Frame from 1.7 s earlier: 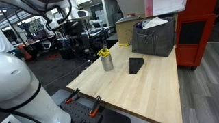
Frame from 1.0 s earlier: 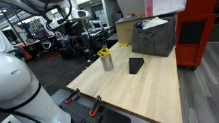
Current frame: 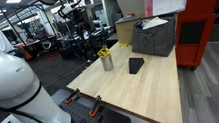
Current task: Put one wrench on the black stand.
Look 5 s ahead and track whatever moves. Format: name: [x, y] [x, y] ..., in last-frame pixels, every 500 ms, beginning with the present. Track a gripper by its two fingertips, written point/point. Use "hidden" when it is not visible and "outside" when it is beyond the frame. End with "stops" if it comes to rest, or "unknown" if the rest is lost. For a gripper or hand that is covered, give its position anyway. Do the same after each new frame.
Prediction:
gripper: [93, 40]/[85, 42] [93, 35]/[84, 38] [98, 30]/[88, 36] [98, 31]/[89, 37] [98, 31]/[88, 37] [97, 37]/[88, 42] [98, 44]/[90, 48] [103, 48]/[95, 52] [104, 53]/[98, 55] [103, 54]/[101, 54] [103, 52]/[101, 53]

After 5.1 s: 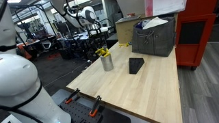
yellow T-handle wrench: [102, 56] [103, 52] [101, 49] [96, 44] [91, 39] [91, 34] [97, 33] [104, 38] [109, 43] [109, 42] [111, 44]
gripper: [102, 51]/[100, 52] [101, 47]/[99, 48] [100, 43]/[98, 44] [96, 39]/[93, 39] [90, 33]/[88, 34] [90, 29]/[88, 29] [96, 26]/[95, 27] [105, 35]/[104, 35] [108, 38]/[107, 38] stops

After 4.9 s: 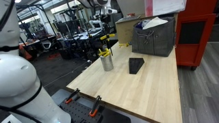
yellow T-handle wrench: [109, 43] [117, 47] [123, 47] [130, 48] [135, 48] [138, 46] [139, 45] [137, 46] stops
gripper: [108, 38]/[108, 38] [116, 42]/[116, 41] [124, 44]/[124, 43] [130, 44]/[130, 42] [135, 44]/[135, 43] [140, 41]/[140, 40] [138, 41]/[138, 40] [137, 42]/[138, 41] stops

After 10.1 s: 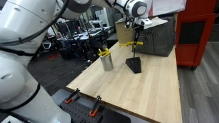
gripper: [135, 45]/[135, 44] [135, 45]/[135, 44] [136, 46]/[135, 44] [133, 47]/[132, 46] [132, 49]/[131, 48] [132, 50]/[131, 48] [132, 51]/[130, 48] [131, 50]/[131, 48] [132, 50]/[131, 46] [137, 51]/[136, 47] [140, 49]/[139, 45]

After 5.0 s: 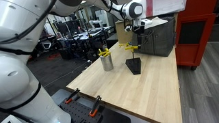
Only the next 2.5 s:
gripper: [140, 49]/[139, 45] [138, 43]/[136, 40] [135, 38]/[130, 34] [129, 35]/[121, 33] [129, 34]/[119, 35] [127, 31]/[116, 33]

